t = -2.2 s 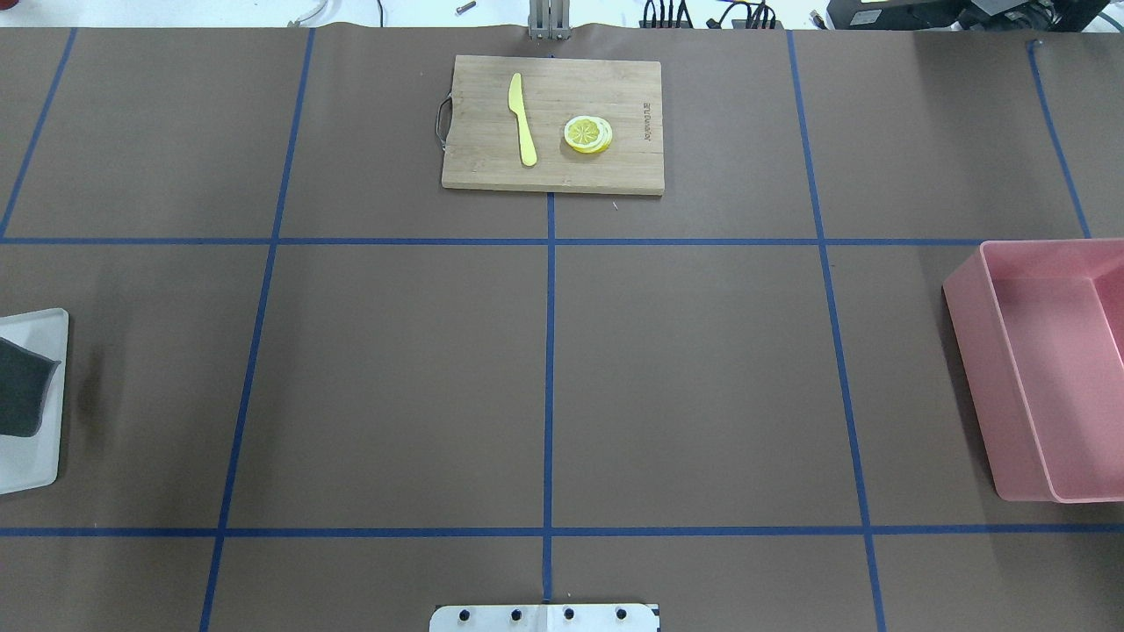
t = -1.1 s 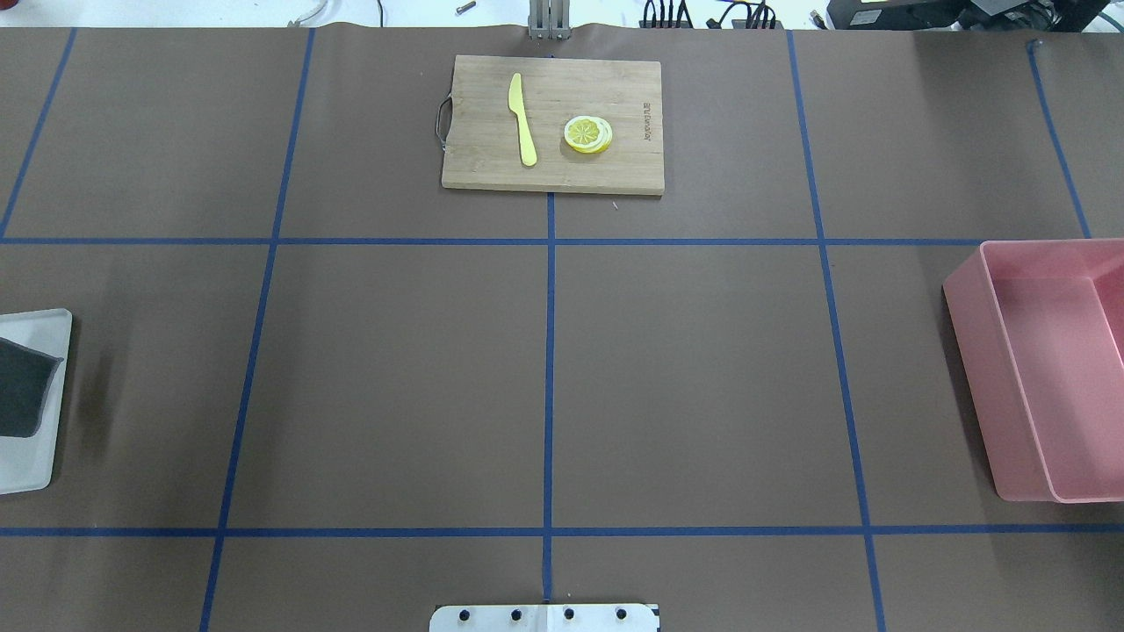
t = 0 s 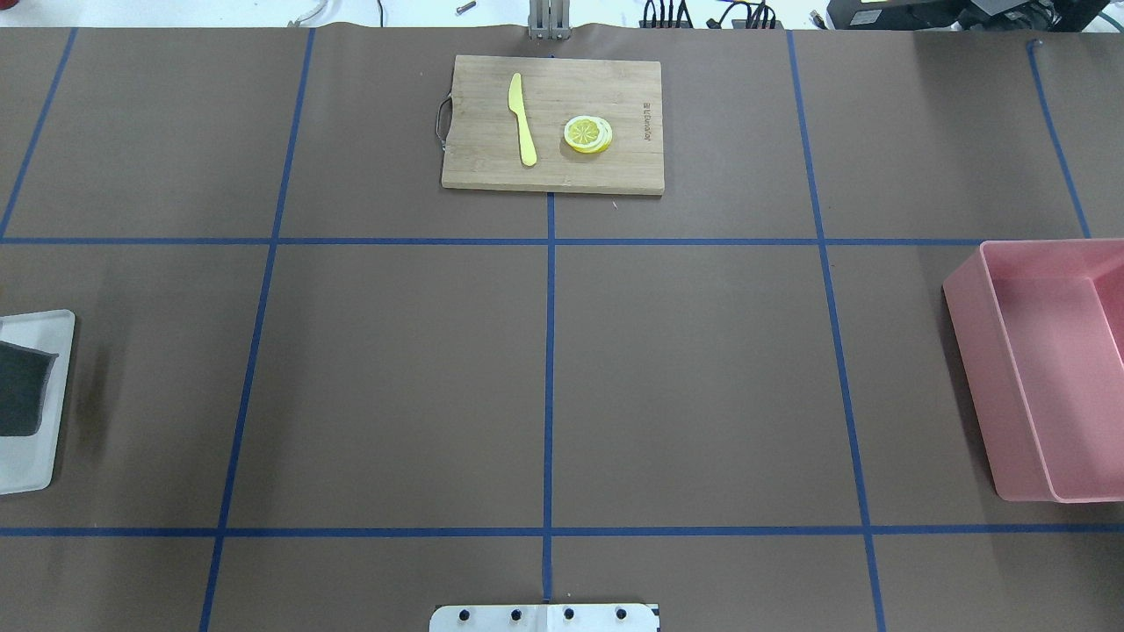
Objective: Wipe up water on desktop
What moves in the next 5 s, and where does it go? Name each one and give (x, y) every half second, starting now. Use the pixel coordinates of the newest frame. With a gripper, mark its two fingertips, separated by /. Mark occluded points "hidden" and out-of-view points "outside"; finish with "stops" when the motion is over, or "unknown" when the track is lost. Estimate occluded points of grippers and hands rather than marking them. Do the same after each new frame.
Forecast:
dark gray cloth: (18, 388) (17, 384) (44, 345) (265, 298) (437, 288) (516, 313) (558, 326) (574, 323) stops
robot's left gripper: outside outside (7, 295)/(10, 294) (227, 264)/(230, 263) (410, 252)/(412, 251) (493, 278)/(496, 276) (542, 281)/(545, 279) (554, 278)/(556, 276) (557, 279)/(559, 276) (557, 279)/(561, 276) (512, 276)/(551, 236)
robot's right gripper: outside outside outside (1049, 245)/(1100, 241) (777, 235)/(851, 235) (610, 293)/(691, 286) (550, 334)/(632, 318) (548, 341)/(623, 324) (571, 330)/(590, 326) (576, 326)/(580, 325) (579, 337)/(583, 337)

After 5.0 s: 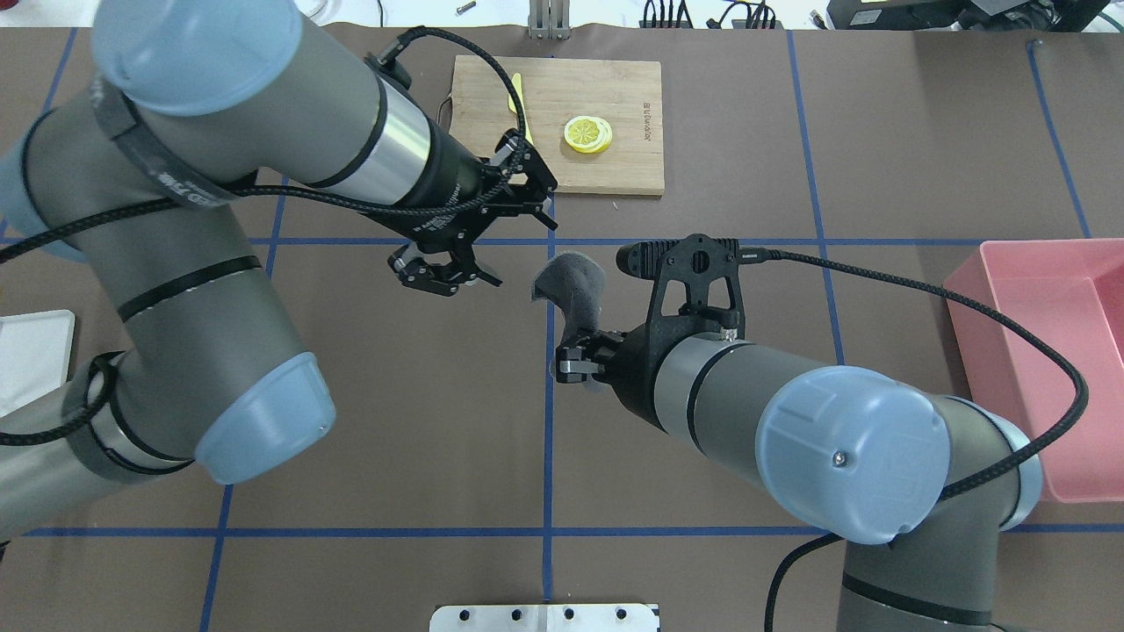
dark gray cloth: (576, 316) (639, 407) (656, 427) (667, 437) (676, 445) (653, 436) (637, 438) (623, 441) (608, 444) (728, 414) (874, 379)
robot's left gripper: (500, 274)/(546, 228) (401, 239)/(464, 168) (369, 222)/(435, 158) (341, 213)/(407, 153) (189, 159)/(260, 109) outside/(70, 96) outside outside outside outside outside
robot's right gripper: (580, 343)/(584, 343) (631, 432)/(635, 432) (777, 450)/(780, 451) (840, 421)/(844, 421) (627, 435)/(631, 436) (622, 425)/(626, 425) (811, 416)/(814, 416) (731, 424)/(735, 423) (573, 434)/(577, 434) (698, 410)/(702, 410) (886, 380)/(890, 380)

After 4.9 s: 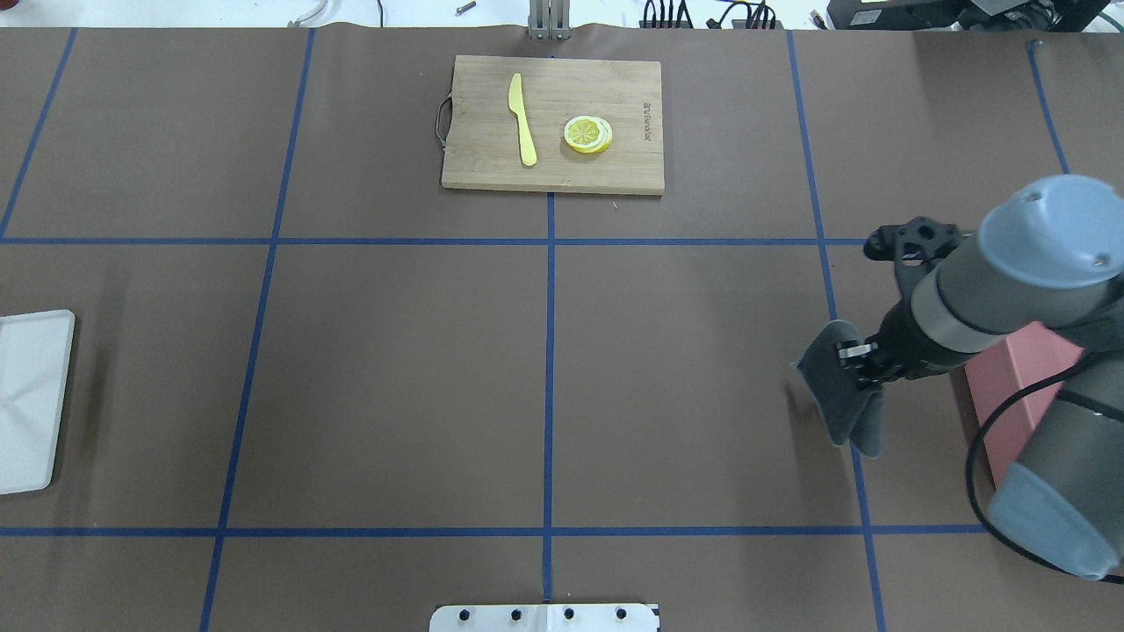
dark gray cloth: (841, 386) (1009, 350) (1096, 340) (1071, 386) stops
robot's right gripper: (854, 388)/(858, 387) (1048, 350)/(1053, 349) outside outside outside outside outside outside outside stops

